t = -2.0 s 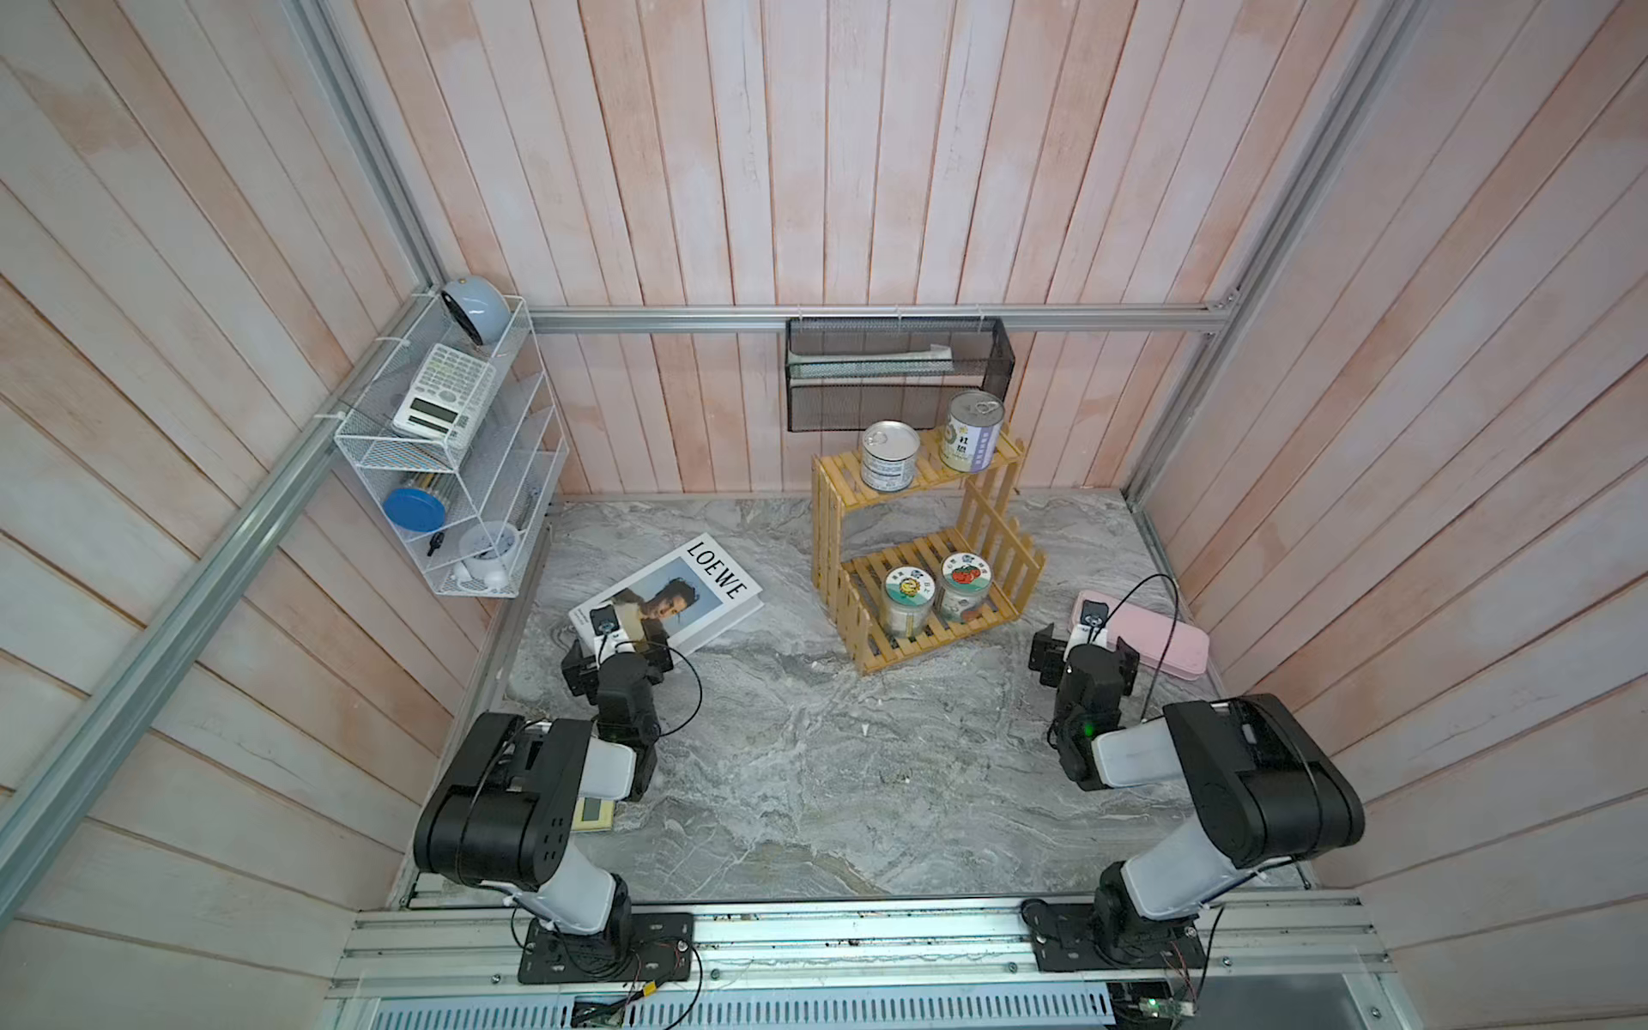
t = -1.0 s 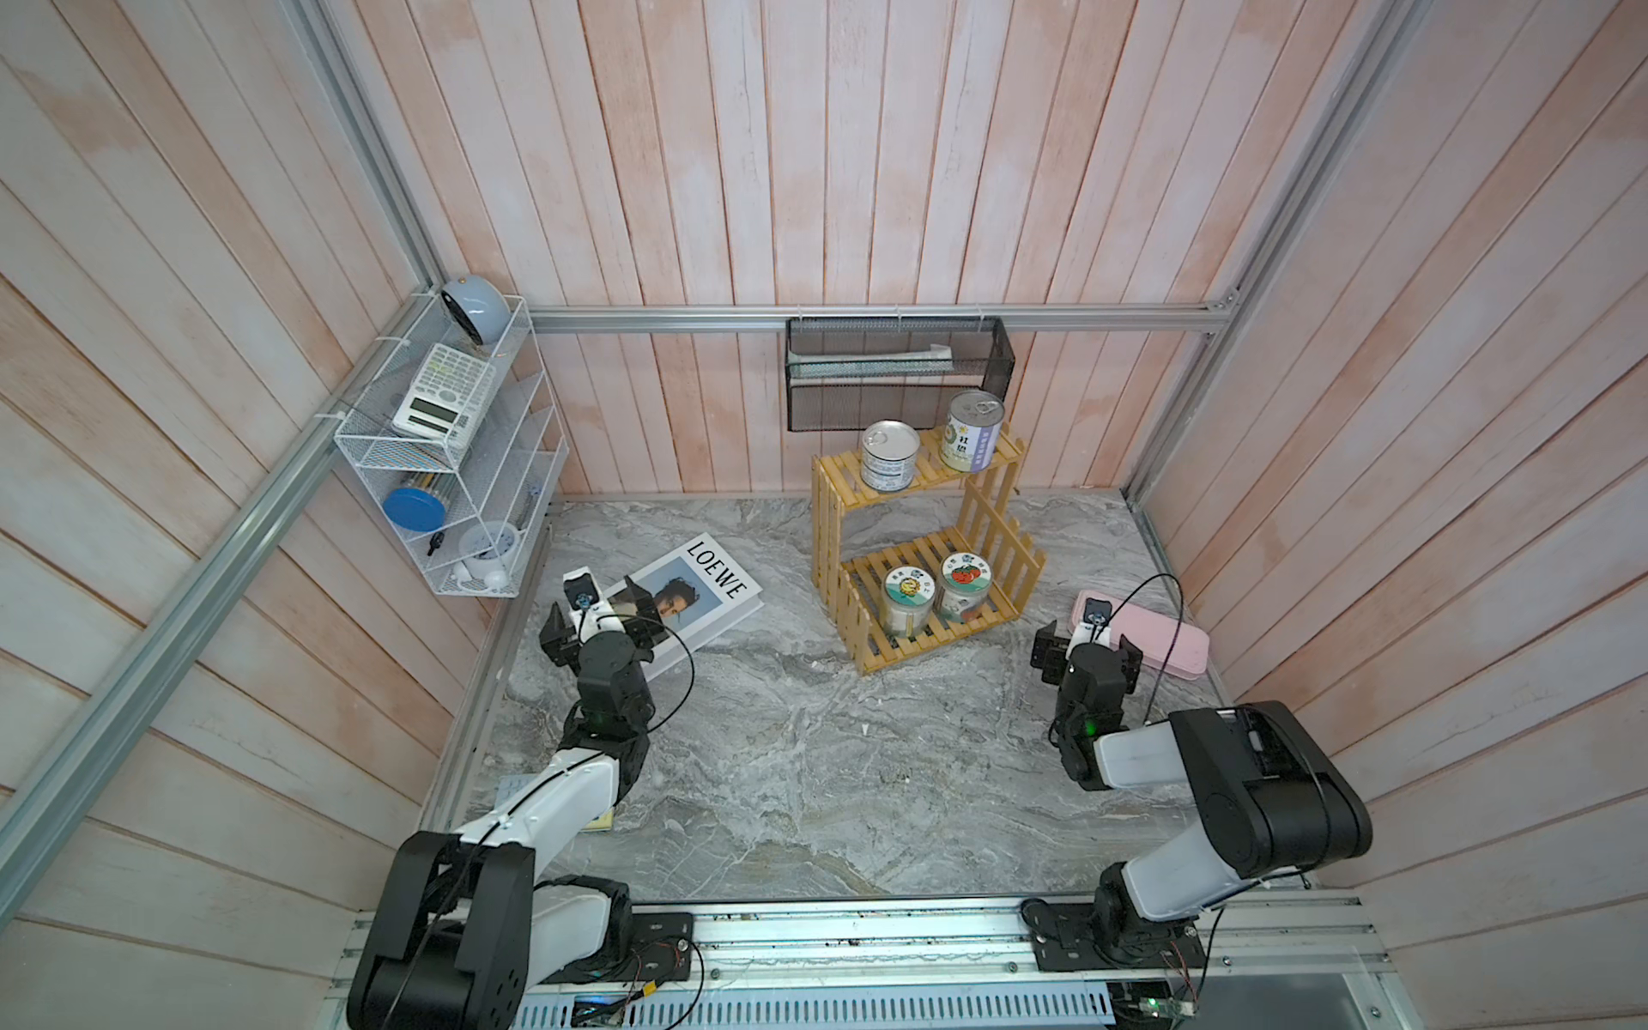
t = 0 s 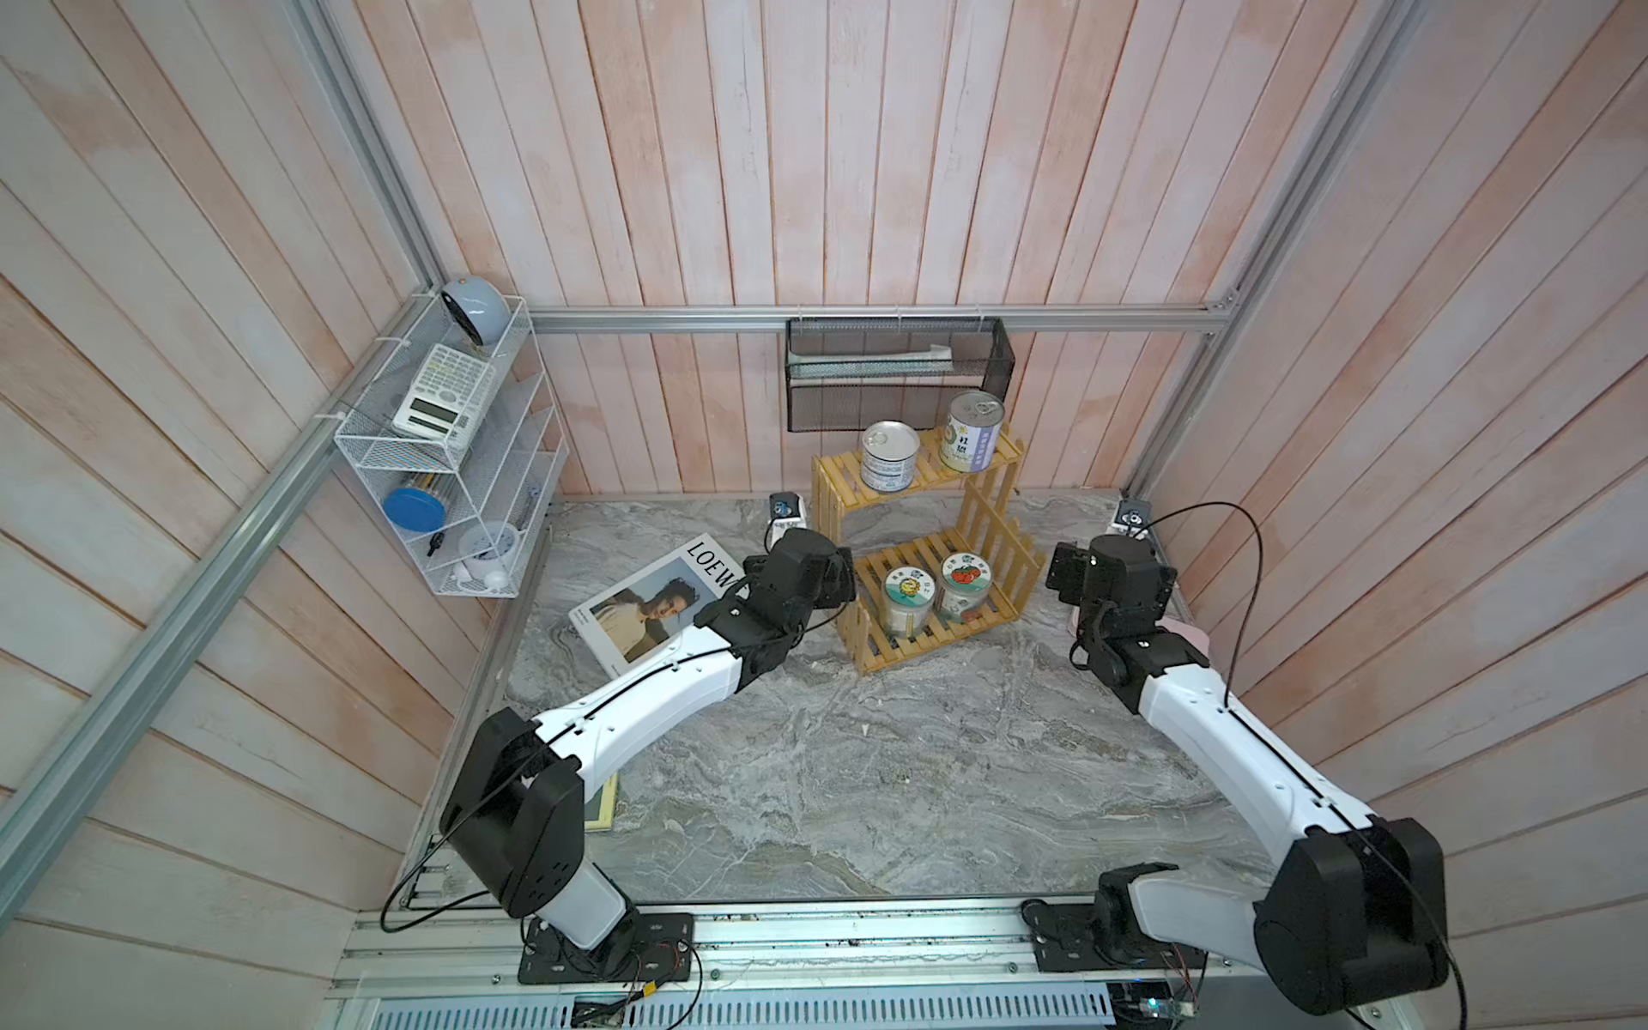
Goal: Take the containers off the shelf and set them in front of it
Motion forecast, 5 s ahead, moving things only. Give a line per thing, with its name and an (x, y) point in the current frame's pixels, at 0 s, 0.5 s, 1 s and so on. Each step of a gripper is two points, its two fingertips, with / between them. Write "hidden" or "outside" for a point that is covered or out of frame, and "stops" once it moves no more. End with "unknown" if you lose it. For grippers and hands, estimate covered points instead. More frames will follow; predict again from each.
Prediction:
wooden two-tier shelf: (922, 551) (922, 551) (922, 551) (922, 551) (930, 561) (917, 570) (906, 577) (890, 592) (878, 603) stops
purple-labelled tin can: (971, 430) (971, 430) (971, 430) (971, 430) (981, 448) (973, 462) (960, 469) (945, 486) (932, 502) stops
white tin can: (888, 456) (888, 456) (888, 456) (888, 456) (888, 463) (878, 470) (865, 477) (848, 493) (832, 507) stops
jar with red tomato lid: (963, 585) (963, 585) (963, 585) (963, 585) (960, 603) (948, 619) (937, 624) (924, 642) (912, 657) stops
jar with green and yellow lid: (906, 600) (906, 600) (906, 600) (906, 600) (901, 610) (884, 619) (873, 626) (859, 642) (847, 657) stops
robot's left gripper: (781, 559)/(843, 554) (824, 575)/(875, 564) (834, 591)/(874, 581) (846, 595)/(862, 590) (836, 593)/(844, 591) (817, 596)/(823, 594) (804, 602)/(809, 601) (784, 622)/(790, 621) (768, 635)/(773, 634) (736, 641)/(773, 630) (705, 639)/(772, 621)
robot's right gripper: (1072, 546)/(1145, 563) (1062, 559)/(1135, 571) (1058, 561)/(1128, 573) (1052, 560)/(1121, 571) (1017, 553)/(1081, 561) (991, 574)/(1031, 581) (991, 599)/(1002, 601) (977, 618)/(989, 619) (968, 635)/(980, 637) (962, 643)/(988, 646) (969, 642)/(1028, 644)

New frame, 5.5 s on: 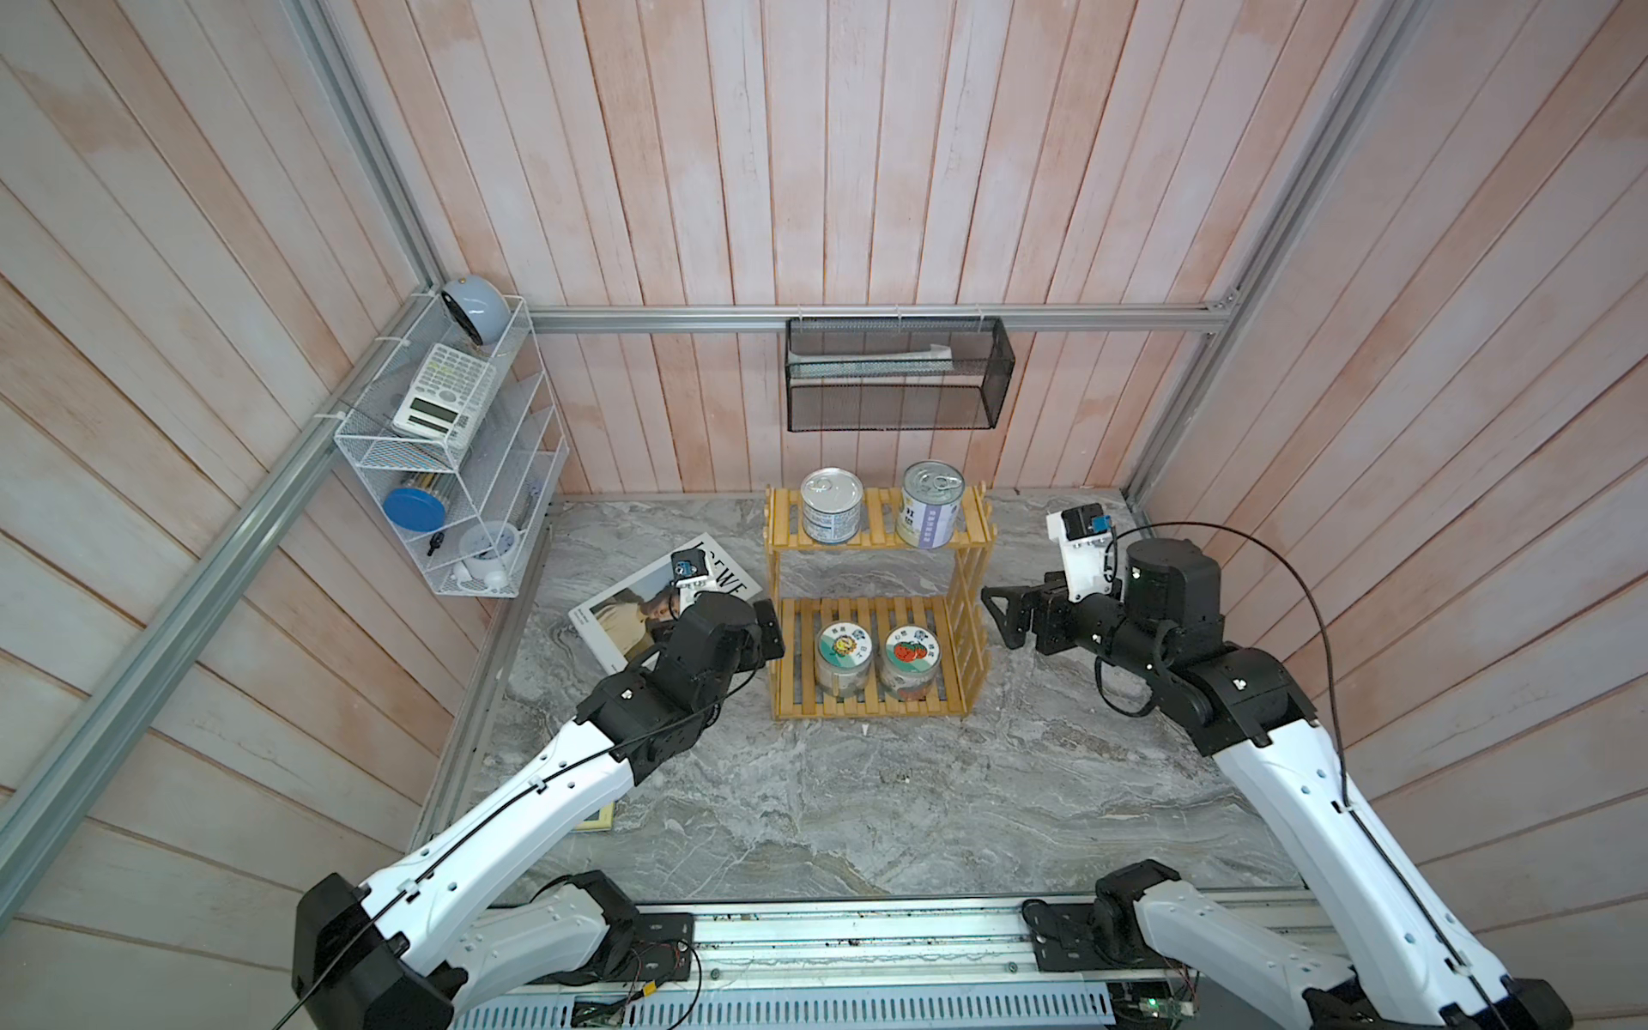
purple-labelled tin can: (932, 502) (932, 502) (932, 502) (932, 502) (930, 500) (955, 507) (957, 643) (949, 731) (944, 760) stops
robot's right gripper: (981, 594)/(1042, 579) (936, 548)/(992, 523) (912, 514)/(966, 488) (886, 512)/(938, 484) (894, 503)/(936, 481) (916, 512)/(961, 486) (922, 654)/(963, 621) (924, 754)/(960, 725) (913, 761)/(949, 735) stops

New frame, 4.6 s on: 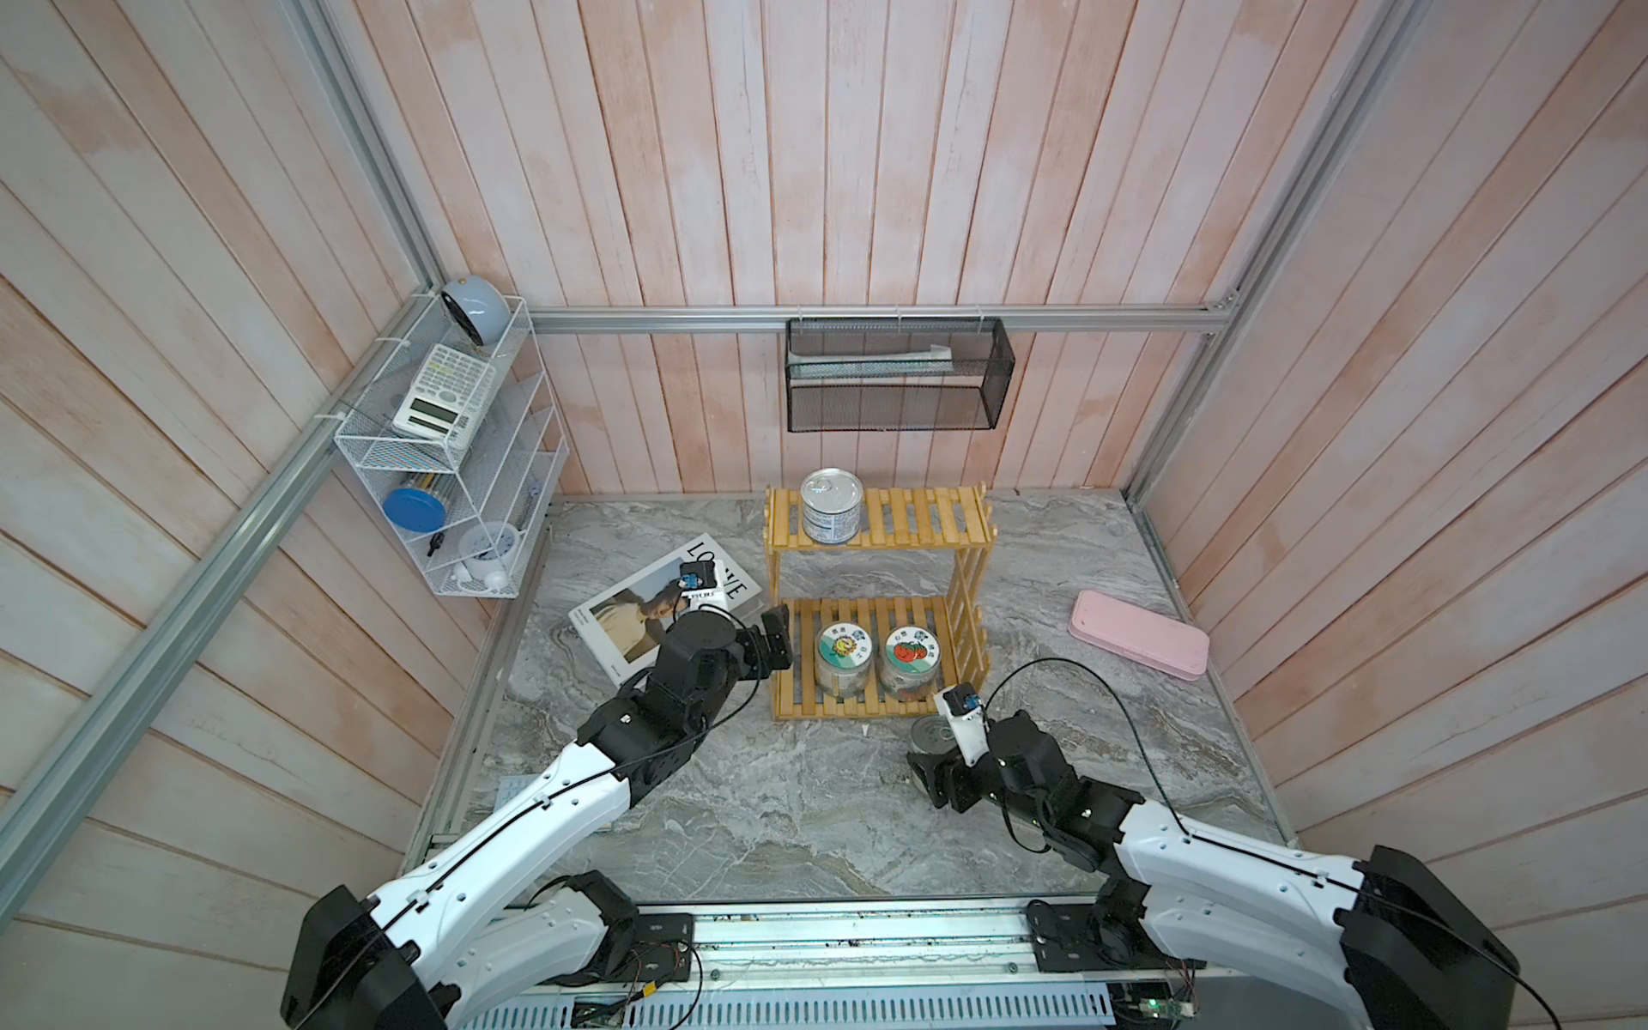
white tin can: (829, 505) (829, 505) (829, 505) (831, 505) (833, 505) (833, 505) (834, 515) (846, 596) (839, 707) (836, 737) (834, 747)
robot's left gripper: (719, 616)/(786, 609) (719, 618)/(785, 612) (745, 551)/(817, 560) (791, 503)/(861, 523) (801, 497)/(870, 516) (805, 494)/(859, 506) (805, 499)/(859, 512) (825, 584)/(880, 610) (819, 693)/(866, 724) (816, 717)/(860, 746) (812, 735)/(856, 763)
robot's right gripper: (908, 758)/(948, 731) (911, 759)/(957, 730) (919, 724)/(973, 692) (928, 724)/(983, 691) (933, 719)/(990, 688) (936, 718)/(993, 688) (942, 716)/(1000, 687) (957, 700)/(1018, 676) (957, 699)/(1017, 677) (953, 702)/(1011, 680) (947, 705)/(1004, 683)

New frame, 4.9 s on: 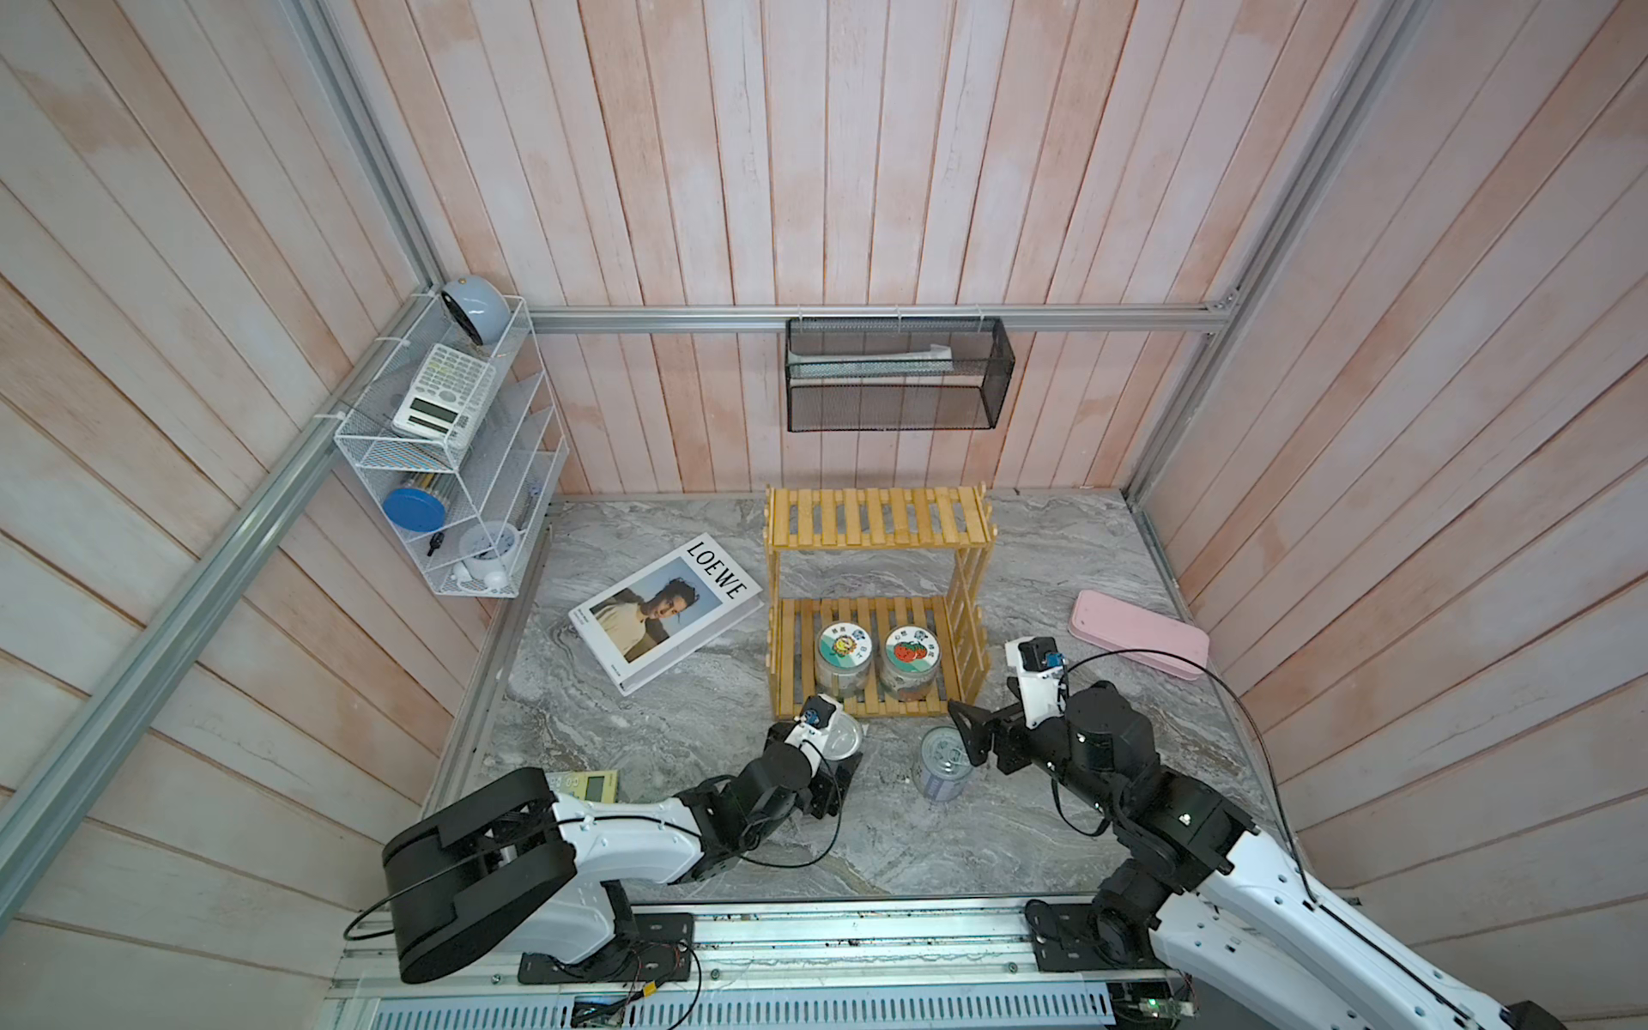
jar with red tomato lid: (909, 657) (909, 657) (909, 657) (909, 657) (909, 657) (909, 657) (909, 657) (909, 655) (920, 671) (932, 716) hidden
robot's left gripper: (815, 727)/(859, 756) (817, 733)/(860, 760) (804, 736)/(859, 768) (802, 714)/(861, 748) (784, 712)/(845, 745) (770, 707)/(831, 735) (773, 710)/(833, 739) (774, 707)/(834, 735) (775, 697)/(836, 724) stops
robot's right gripper: (949, 704)/(1006, 682) (944, 697)/(1002, 674) (908, 668)/(965, 647) (886, 670)/(943, 650) (880, 667)/(939, 649) (880, 655)/(940, 639) (883, 667)/(937, 651) (887, 664)/(941, 649) (895, 658)/(953, 640) (916, 778)/(969, 738) (929, 837)/(978, 791)

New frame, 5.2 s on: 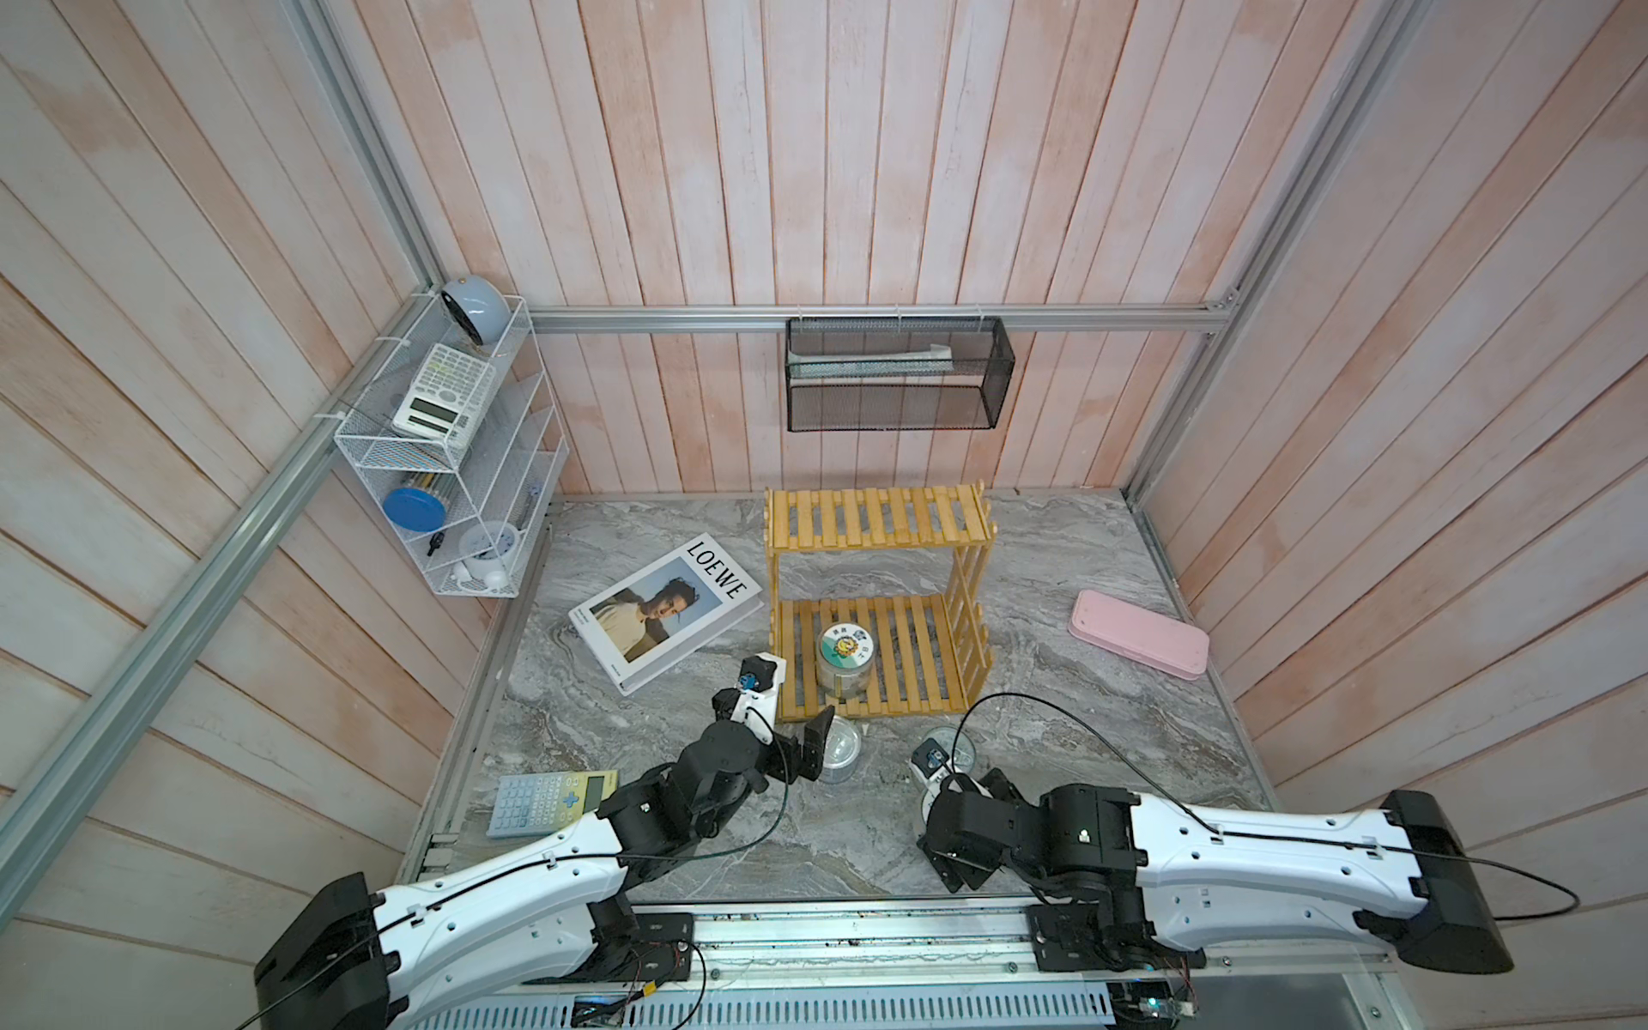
robot's left gripper: (768, 685)/(832, 710) (771, 684)/(835, 709) (777, 677)/(841, 702) (799, 664)/(864, 691) (844, 641)/(912, 663) (815, 631)/(881, 641) (820, 635)/(884, 643) (813, 637)/(877, 642) (809, 640)/(873, 645) (810, 647)/(873, 650) (815, 654)/(870, 656)
robot's right gripper: (923, 840)/(971, 794) (928, 839)/(979, 800) (927, 837)/(985, 798) (934, 816)/(996, 782) (958, 788)/(1021, 758) (968, 781)/(1031, 753) stops

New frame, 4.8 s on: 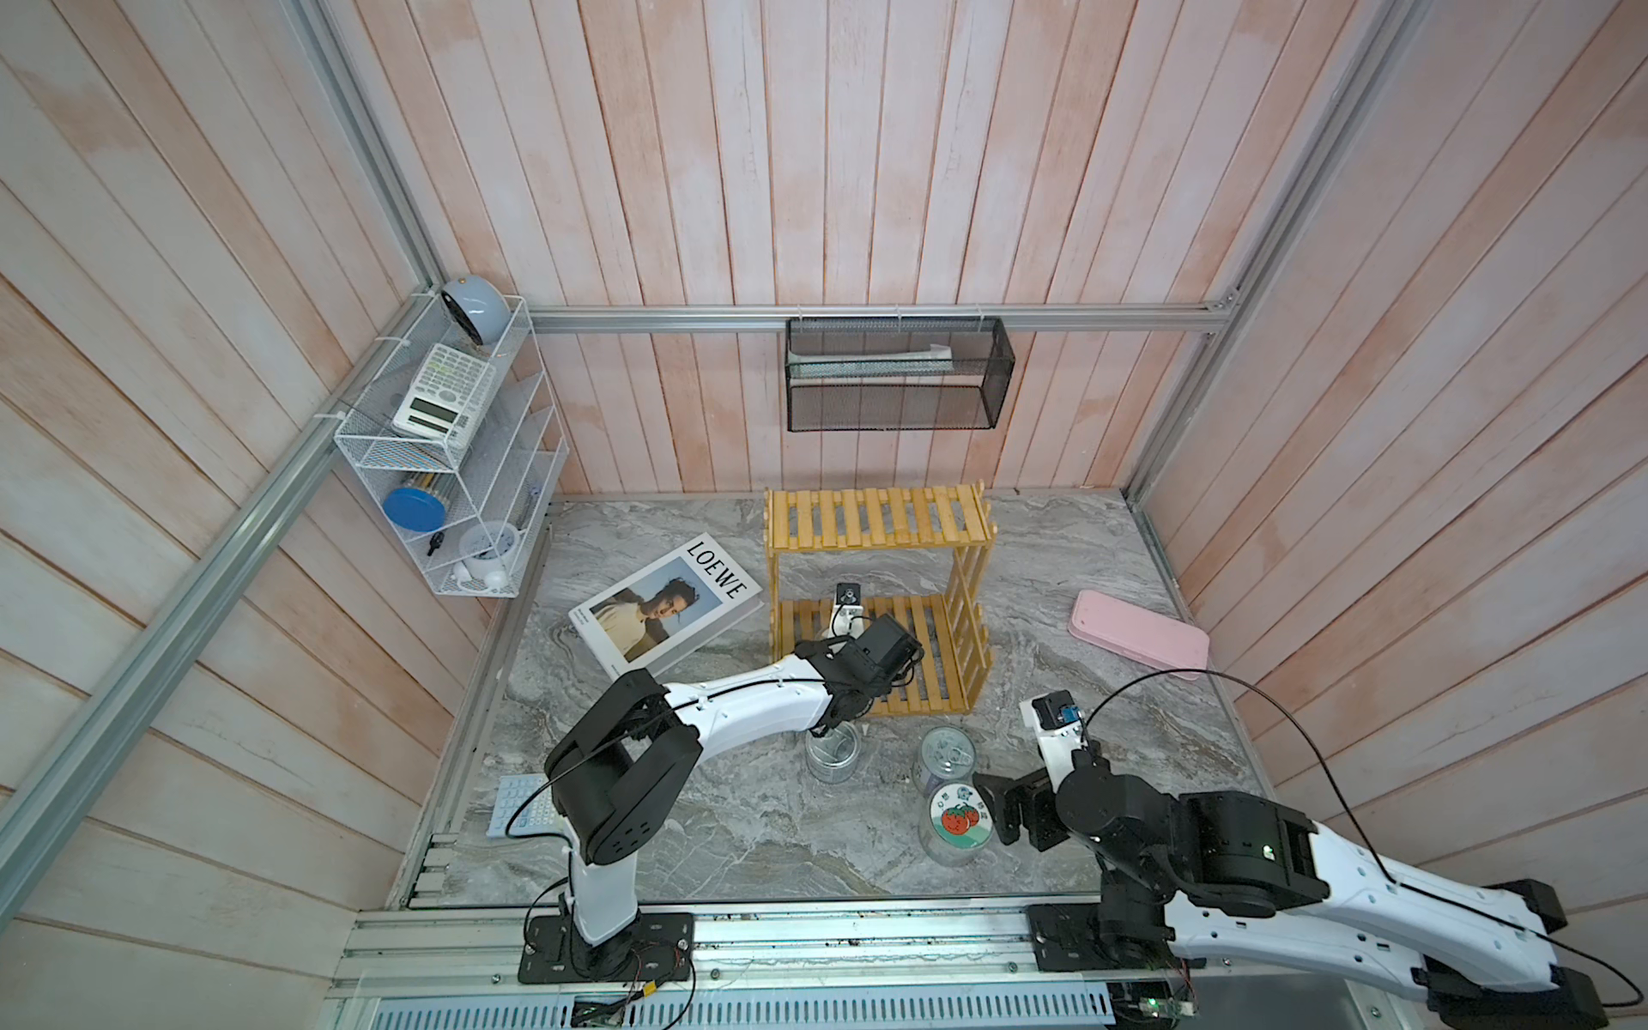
robot's left gripper: (813, 654)/(871, 656) (812, 655)/(868, 658) (828, 651)/(890, 663) (845, 728)/(908, 756) (829, 783)/(892, 812) (809, 795)/(869, 822) (805, 794)/(873, 822) (796, 771)/(867, 802) (749, 679)/(822, 690) (674, 630)/(743, 619) (631, 619)/(696, 605)
robot's right gripper: (974, 778)/(1038, 751) (977, 780)/(1040, 754) (981, 780)/(1043, 758) (974, 780)/(1036, 757) (969, 782)/(1030, 757) (965, 782)/(1025, 757) (963, 782)/(1023, 757) (967, 775)/(1028, 751) (993, 699)/(1058, 699) (1024, 644)/(1087, 658) (1054, 627)/(1120, 645)

